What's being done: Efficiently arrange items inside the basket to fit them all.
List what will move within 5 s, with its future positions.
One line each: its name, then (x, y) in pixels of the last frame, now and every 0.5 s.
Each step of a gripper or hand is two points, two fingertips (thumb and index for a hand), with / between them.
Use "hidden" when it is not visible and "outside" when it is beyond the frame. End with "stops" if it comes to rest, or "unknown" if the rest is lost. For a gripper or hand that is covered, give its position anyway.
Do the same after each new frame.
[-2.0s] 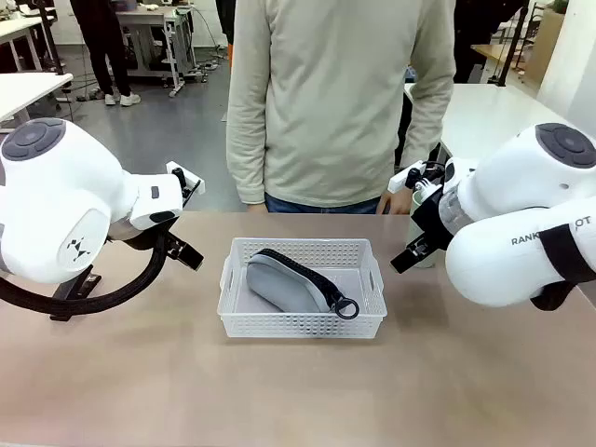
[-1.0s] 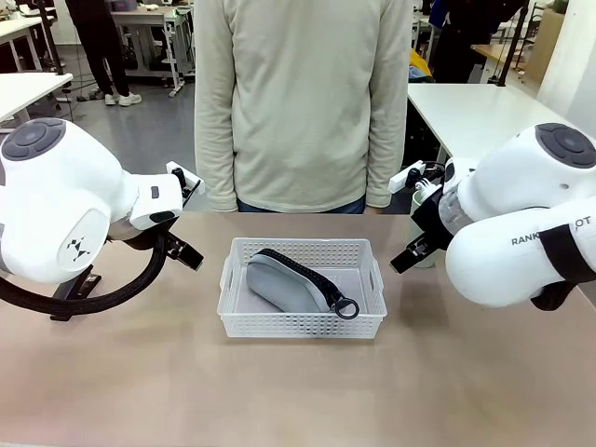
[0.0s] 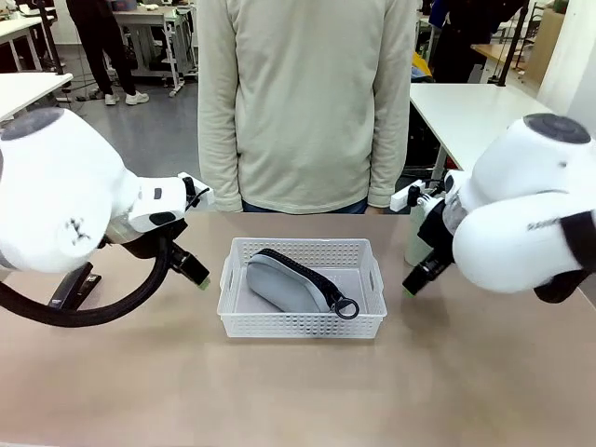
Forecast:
gray zippered pouch: (294, 283) (294, 283) (294, 283) (303, 267) (339, 276) (348, 279) stops
hand on the left: outside (242, 220)/(235, 231) (267, 232)/(254, 252) (286, 224)/(278, 245) (332, 223)/(322, 239) (334, 239)/(327, 251) (270, 215)/(263, 222) outside outside outside outside
hand on the right: (366, 224)/(372, 236) (361, 214)/(368, 225) (318, 249)/(333, 259) (304, 249)/(329, 253) (327, 251)/(349, 264) (349, 283)/(367, 295) (341, 223)/(350, 233) (339, 205)/(345, 214) (342, 214)/(348, 225) (345, 218)/(351, 229) (350, 223)/(357, 234)
robot's left gripper: (204, 283)/(175, 262) (118, 229)/(93, 225) outside outside outside stops
robot's right gripper: (436, 269)/(407, 291) (517, 237)/(484, 233) outside outside outside outside (574, 209)/(530, 193) (578, 207)/(533, 188) (538, 224)/(494, 213) (523, 224)/(479, 218) (513, 239)/(471, 233)

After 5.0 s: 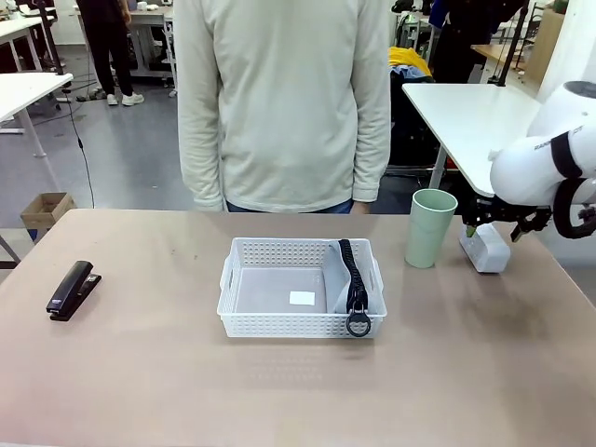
white power strip: (484, 245) (484, 245) (484, 245) (484, 245) (486, 242) (501, 224) (518, 210) (542, 215) (536, 219) (407, 219) (278, 219)
hand on the right: (350, 223)/(357, 234) (370, 223)/(375, 234) (369, 223)/(374, 234) (367, 222)/(373, 234) (366, 222)/(372, 234) (367, 222)/(372, 234) (367, 223)/(372, 235) (367, 223)/(372, 235) (367, 223)/(372, 235) outside outside
robot's right gripper: (513, 239)/(471, 233) (506, 252)/(465, 246) (503, 252)/(462, 247) (490, 247)/(469, 245) (491, 249)/(470, 246) (493, 247)/(472, 243) (537, 207)/(511, 201) (586, 222)/(558, 215) (569, 222)/(540, 216) (434, 163)/(407, 169) (280, 222)/(259, 235)

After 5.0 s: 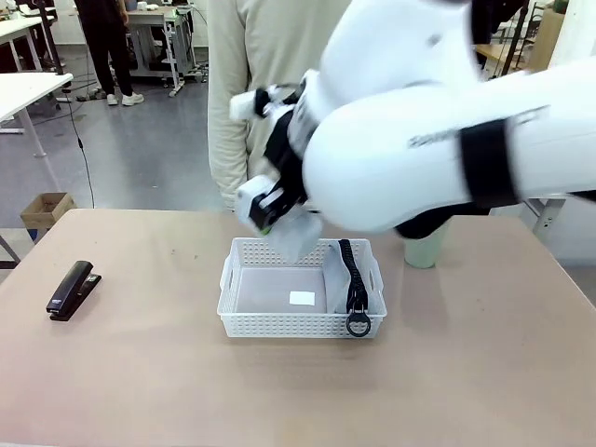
white power strip: (278, 219) (271, 266) (286, 284) (285, 286) (283, 287) (283, 287) (283, 287) (290, 286) (307, 284) (317, 284) (317, 284)
hand on the left: outside outside outside outside outside outside (262, 208)/(255, 216) (275, 227)/(274, 243) (292, 255)/(288, 273) (303, 250)/(299, 271) outside
hand on the right: outside outside outside outside outside outside (350, 207)/(357, 215) (298, 223)/(297, 244) (291, 269)/(292, 293) (313, 254)/(315, 276) (344, 225)/(350, 238)
robot's right gripper: (280, 222)/(259, 235) (275, 262)/(258, 276) (290, 281)/(275, 295) (294, 279)/(273, 298) (294, 277)/(270, 300) (298, 255)/(270, 278) (339, 215)/(308, 226) (535, 214)/(504, 196) outside outside outside

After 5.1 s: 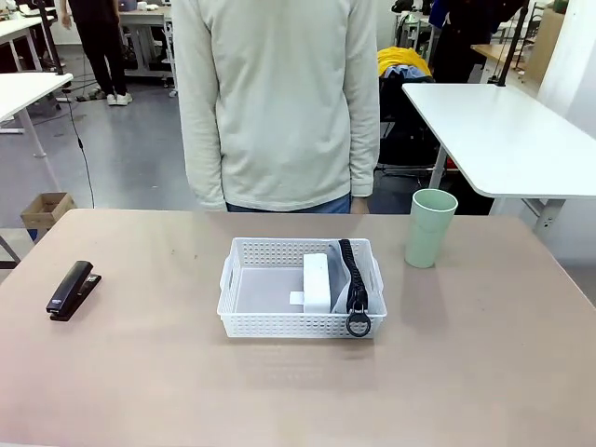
hand on the right: (350, 220)/(357, 231) (348, 215)/(355, 227) (350, 220)/(357, 231) (355, 220)/(361, 232) (364, 222)/(370, 234) (369, 221)/(375, 233) stops
robot's left gripper: outside outside outside outside outside (11, 197)/outside (23, 218)/outside (58, 262)/(13, 263) (87, 286)/(42, 287) (94, 298)/(49, 299) (90, 297)/(60, 297)

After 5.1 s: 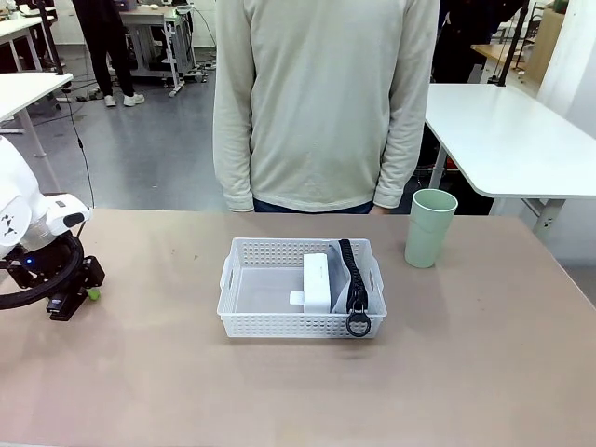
black stapler: (74, 291) (74, 291) (60, 282) (25, 244) (3, 208) (9, 209) (116, 206) (223, 236) (261, 273) (277, 296) (274, 297)
robot's left gripper: (86, 297)/(63, 297) (88, 294)/(68, 294) (85, 294)/(67, 294) (20, 235)/outside outside (2, 218)/outside (156, 195)/(137, 190) (250, 240)/(235, 233) (274, 281)/(261, 273) (293, 298)/(280, 290) (294, 300)/(267, 285)

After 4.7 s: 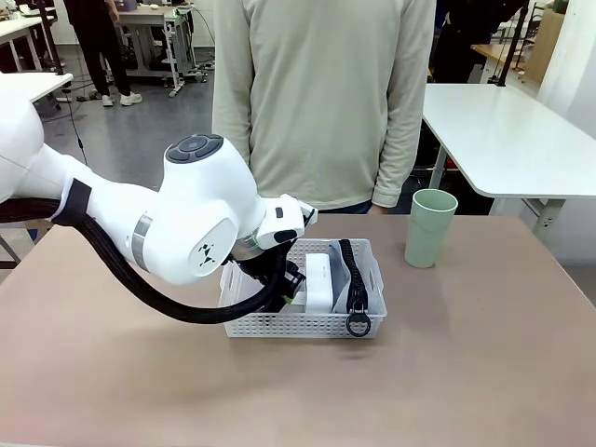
black stapler: (275, 297) (273, 297) (273, 297) (273, 297) (273, 297) (284, 293) (293, 291) stops
hand on the left: outside outside outside outside (258, 235)/(262, 257) (271, 279)/(266, 306) (273, 255)/(272, 280) (243, 215)/(239, 227) outside outside outside
hand on the right: (367, 223)/(373, 235) (367, 223)/(373, 235) (366, 223)/(372, 235) (339, 200)/(344, 210) (275, 210)/(277, 228) (272, 259)/(277, 280) (275, 238)/(279, 259) (317, 208)/(321, 222) (334, 210)/(340, 222) (338, 217)/(344, 229) (339, 220)/(345, 231)
robot's left gripper: (291, 297)/(278, 290) (293, 301)/(265, 284) (295, 295)/(262, 276) (264, 226)/(227, 213) (94, 137)/(64, 158) outside outside stops
robot's right gripper: outside outside outside outside outside outside outside outside outside outside (548, 212)/(533, 210)

